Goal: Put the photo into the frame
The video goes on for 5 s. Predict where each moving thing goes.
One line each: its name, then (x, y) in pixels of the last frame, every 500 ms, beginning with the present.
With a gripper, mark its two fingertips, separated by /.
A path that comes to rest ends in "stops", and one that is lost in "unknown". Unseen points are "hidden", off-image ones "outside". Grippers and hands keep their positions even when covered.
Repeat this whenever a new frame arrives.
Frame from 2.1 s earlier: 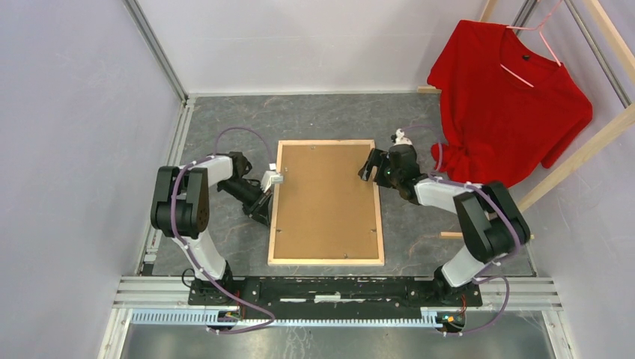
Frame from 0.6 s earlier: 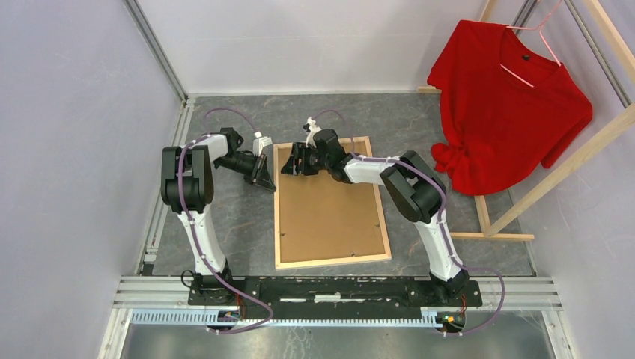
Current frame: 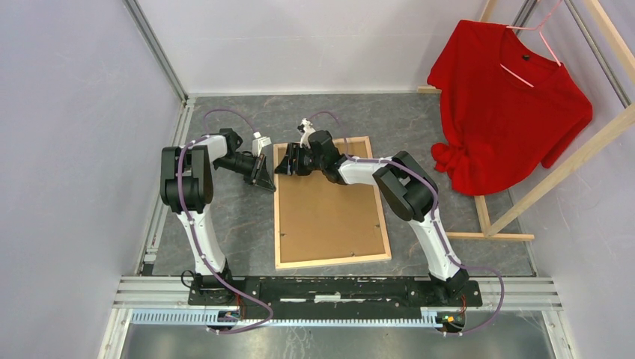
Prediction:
wooden picture frame with photo: (328, 201) (328, 201) (328, 201) (328, 201) (330, 201) (333, 199) (319, 193) (318, 194) (317, 194) (319, 197) (331, 202)
robot's left gripper: (275, 189)/(276, 189) (275, 189)/(276, 189) (275, 189)/(276, 190) (275, 189)/(276, 190) (269, 198)/(271, 199) (280, 220)/(282, 222) (285, 240)/(288, 244) (276, 208)/(280, 217) (235, 164)/(238, 165) (243, 180)/(244, 181) (260, 207)/(261, 208)
robot's right gripper: (276, 172)/(286, 171) (274, 172)/(283, 171) (273, 171)/(282, 171) (272, 171)/(282, 171) (334, 152)/(350, 156) (359, 163)/(377, 169) (311, 142)/(330, 143) (361, 141)/(383, 146) (373, 201)/(394, 205) (367, 202)/(387, 208) (377, 174)/(401, 180)

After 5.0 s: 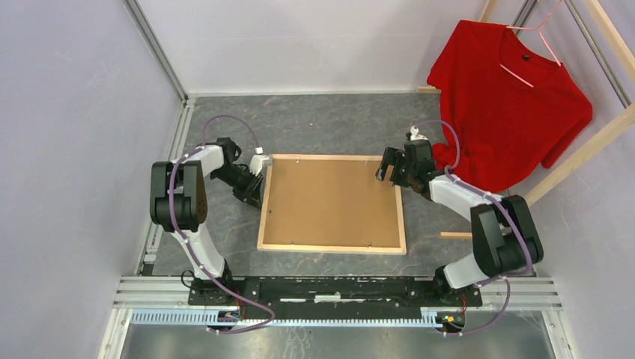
robot's right gripper: (378, 173)/(402, 179) (332, 185)/(351, 183) (274, 210)/(288, 203) (266, 217)/(279, 210) (262, 217)/(274, 211) (261, 218)/(272, 212) (260, 218)/(271, 212) (257, 216)/(268, 211) (260, 213)/(271, 208) (262, 215)/(272, 209) (261, 218)/(270, 212)

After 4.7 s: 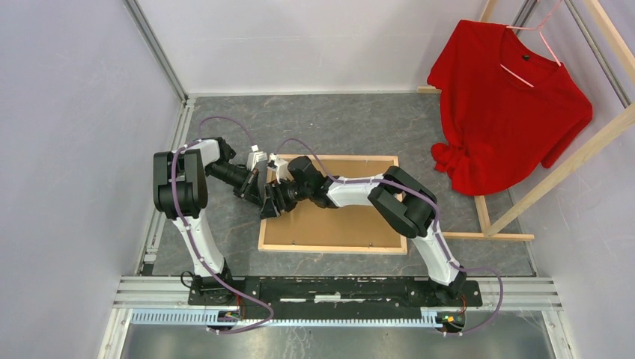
wooden picture frame with photo: (332, 202) (332, 202) (332, 202) (332, 202) (332, 202) (332, 202) (331, 201) (327, 199) (322, 194) (317, 191) (314, 187)
robot's left gripper: (264, 206)/(264, 206) (264, 206)/(264, 206) (264, 206)/(264, 206) (264, 206)/(264, 206) (264, 206)/(264, 206) (263, 201)/(265, 202) (255, 183)/(263, 191) (249, 195)/(260, 215) (252, 206)/(256, 236) (257, 199)/(256, 222) (265, 191)/(263, 197)
robot's right gripper: (261, 218)/(270, 211) (261, 218)/(269, 212) (260, 217)/(269, 212) (264, 214)/(273, 209) (262, 219)/(270, 213) (290, 219)/(301, 205) (325, 261)/(328, 239) (326, 248)/(326, 245) (302, 229)/(303, 226) (296, 221)/(297, 218) (294, 215)/(298, 207)

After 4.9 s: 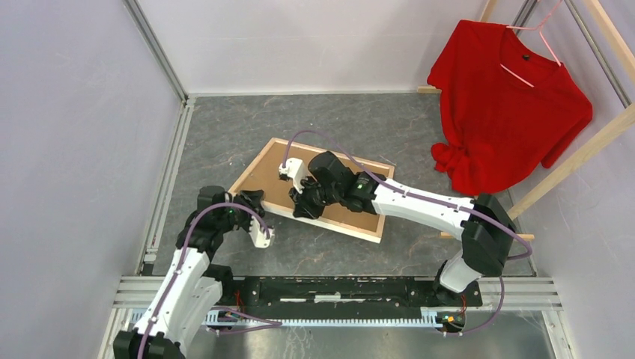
wooden picture frame with photo: (315, 187) (314, 183) (313, 178) (314, 155) (334, 122) (345, 134) (352, 149) (334, 174) (325, 187) stops
robot's left gripper: (263, 193)/(262, 199) (265, 180)/(264, 186) (264, 171)/(263, 187) (237, 120)/(254, 149) (217, 120)/(238, 137) (230, 141)/(248, 156) (237, 159)/(252, 173) (239, 174)/(252, 188) (236, 181)/(251, 194) (226, 175)/(246, 182) (219, 185)/(242, 186)
robot's right gripper: (294, 213)/(296, 210) (302, 221)/(312, 190) (323, 203)/(324, 196) (308, 162)/(313, 155) (332, 111)/(338, 108) (378, 85)/(383, 87) (381, 138)/(385, 140) (370, 180)/(373, 182) (358, 189)/(374, 195) (394, 173)/(420, 177) (439, 185)/(468, 192)

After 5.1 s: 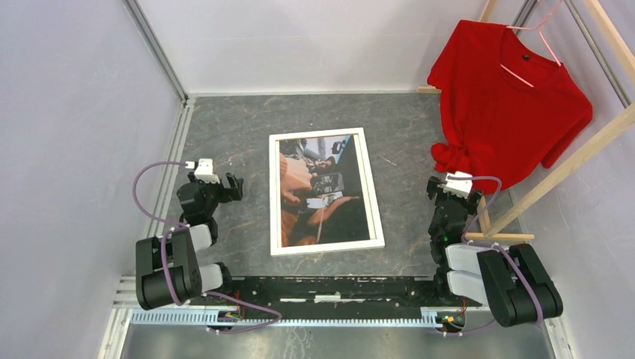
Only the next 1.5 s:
robot's left gripper: (218, 177)/(241, 178) (232, 170)/(255, 173) (229, 166)/(253, 167) (229, 167)/(253, 167)
robot's right gripper: (441, 179)/(470, 187) (434, 175)/(463, 179) stops

